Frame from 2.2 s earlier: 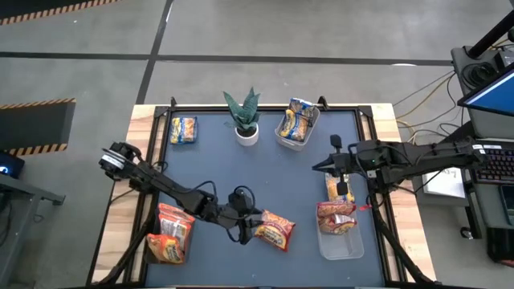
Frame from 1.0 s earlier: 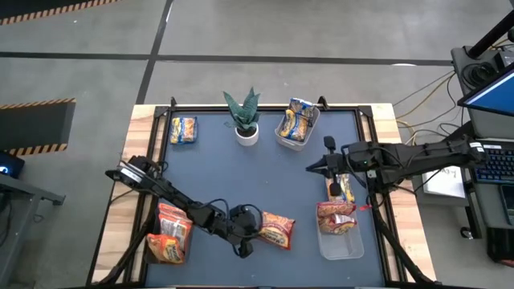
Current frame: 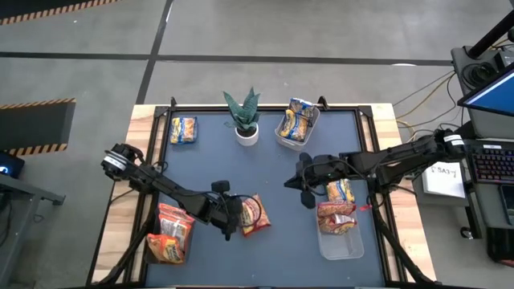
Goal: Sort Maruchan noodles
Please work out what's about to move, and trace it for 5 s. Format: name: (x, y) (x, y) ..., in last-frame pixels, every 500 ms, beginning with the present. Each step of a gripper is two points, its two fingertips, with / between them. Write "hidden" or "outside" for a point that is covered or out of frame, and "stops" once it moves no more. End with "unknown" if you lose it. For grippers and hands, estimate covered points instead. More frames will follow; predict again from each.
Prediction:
robot's left gripper: (237, 203)/(237, 205) (232, 204)/(233, 212) (250, 230)/(250, 231) (244, 229)/(244, 229) (239, 226)/(239, 226) (241, 226)/(241, 226) (245, 221)/(245, 221) (241, 213)/(241, 213) stops
robot's right gripper: (284, 186)/(284, 186) (277, 192)/(277, 192) (261, 199)/(261, 199) (259, 201)/(260, 200) (256, 207)/(260, 196) (254, 206)/(261, 192) (256, 206)/(263, 192) (260, 209)/(268, 196) (259, 206)/(266, 195) (254, 210)/(260, 200) (247, 213)/(251, 204)

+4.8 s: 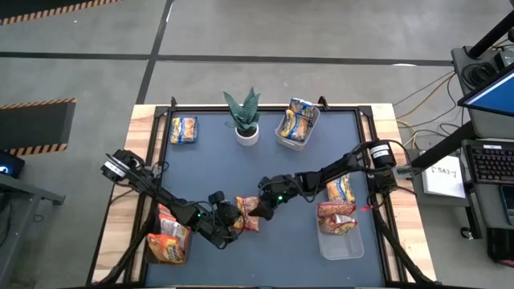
red Maruchan noodle packet: (246, 214) (246, 214) (248, 213) (259, 213) (284, 217) (309, 222) (315, 221) (309, 219) (306, 219) stops
robot's left gripper: (238, 214)/(238, 214) (238, 214)/(238, 214) (240, 217)/(240, 217) (239, 218)/(239, 218) (248, 213)/(248, 213) (260, 206)/(260, 211) (265, 203)/(265, 211) (274, 207)/(273, 224) (286, 212)/(285, 229) (292, 212)/(290, 228) (296, 212)/(295, 224)
robot's right gripper: (248, 214)/(253, 204) (247, 212)/(250, 205) (248, 211)/(250, 206) (252, 210)/(252, 204) (277, 214)/(275, 205) (313, 227)/(310, 217) (320, 224)/(318, 214) (309, 231)/(308, 220) (306, 229)/(304, 218) (302, 224)/(301, 214) (302, 224)/(301, 213)

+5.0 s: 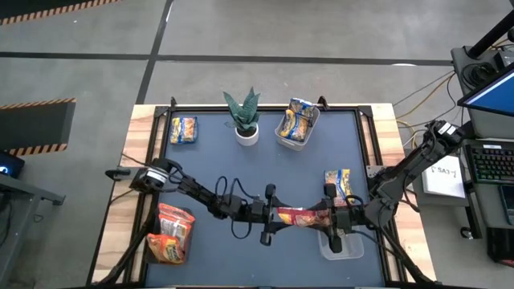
red Maruchan noodle packet: (303, 217) (305, 214) (307, 212) (317, 210) (320, 210) (320, 210) (319, 210) (318, 212) (320, 215) (326, 220) (333, 226)
robot's left gripper: (296, 212)/(295, 224) (296, 215)/(295, 221) (295, 211)/(295, 216) (303, 208)/(304, 213) (306, 208)/(307, 213) (308, 208)/(308, 213) (308, 208)/(309, 213) (307, 205)/(309, 218) (306, 205)/(307, 224) (300, 198)/(302, 216) (298, 196)/(299, 214)
robot's right gripper: (302, 224)/(301, 213) (303, 225)/(302, 211) (313, 219)/(311, 199) (317, 220)/(316, 201) (316, 218)/(315, 201) (315, 213)/(314, 203) (315, 209)/(315, 209) (315, 209)/(315, 209) (322, 213)/(322, 213) (329, 221)/(329, 221) (339, 237)/(339, 237)

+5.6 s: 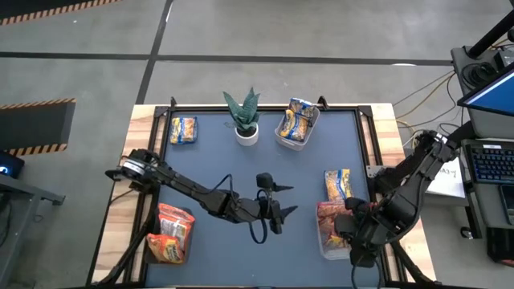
blue and yellow noodle packet: (339, 186) (339, 186) (339, 186) (339, 186) (339, 186) (339, 186) (339, 186) (339, 186) (339, 186) (330, 185) (316, 182)
robot's left gripper: (294, 187)/(297, 205) (289, 181)/(293, 198) (273, 177)/(276, 195) (254, 170)/(259, 189) (254, 172)/(259, 190) (254, 172)/(259, 191) (254, 172)/(259, 191) (247, 164)/(251, 181) (237, 156)/(242, 173) stops
robot's right gripper: (345, 239)/(345, 239) (342, 232)/(342, 232) (341, 230)/(341, 230) (337, 234)/(337, 234) (338, 235)/(337, 232) (341, 233)/(341, 230) (323, 212)/(324, 211) (324, 181)/(324, 181) (333, 178)/(333, 178) (325, 179)/(325, 179) (305, 167)/(305, 167)

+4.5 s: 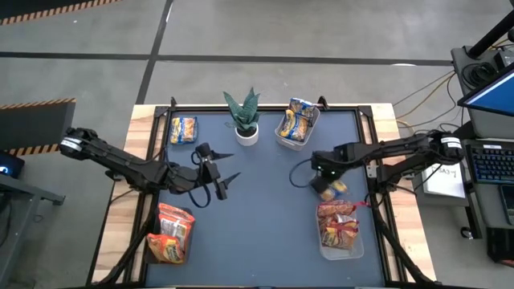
blue and yellow noodle packet: (330, 185) (316, 182) (307, 183) (293, 184) (288, 183) (288, 183) (288, 184) (288, 184) (286, 184) stops
robot's left gripper: (234, 155)/(240, 171) (235, 155)/(241, 171) (238, 157)/(243, 173) (239, 160)/(244, 176) (250, 174)/(253, 191) (275, 179)/(278, 192) (281, 187)/(282, 191) (278, 187)/(278, 188) (274, 188)/(274, 188) stops
robot's right gripper: (325, 179)/(325, 179) (305, 167)/(305, 167) (323, 178)/(323, 178) (283, 174)/(283, 174) (292, 181)/(292, 181) (301, 173)/(301, 173) (301, 175)/(303, 173) (300, 178)/(309, 171) (295, 182)/(304, 176) (291, 184)/(299, 178) (281, 187)/(287, 181)

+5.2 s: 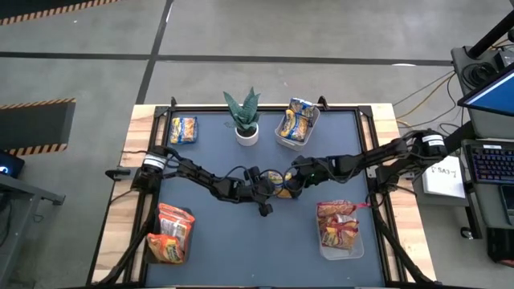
blue and yellow noodle packet: (281, 185) (280, 185) (280, 185) (284, 161) (287, 137) (294, 120) (289, 123) (288, 124) (289, 126) stops
robot's left gripper: (272, 189)/(272, 189) (272, 189)/(272, 189) (271, 190)/(271, 192) (261, 185)/(261, 192) (253, 177)/(254, 184) (247, 171)/(248, 179) stops
robot's right gripper: (282, 187)/(286, 182) (283, 185)/(285, 183) (283, 183)/(284, 182) (282, 175)/(283, 173) (287, 144)/(288, 142) (296, 124)/(297, 121) (290, 127)/(291, 125) (290, 131)/(291, 127) (294, 135)/(296, 130) (296, 137)/(297, 132) (300, 134)/(301, 129)

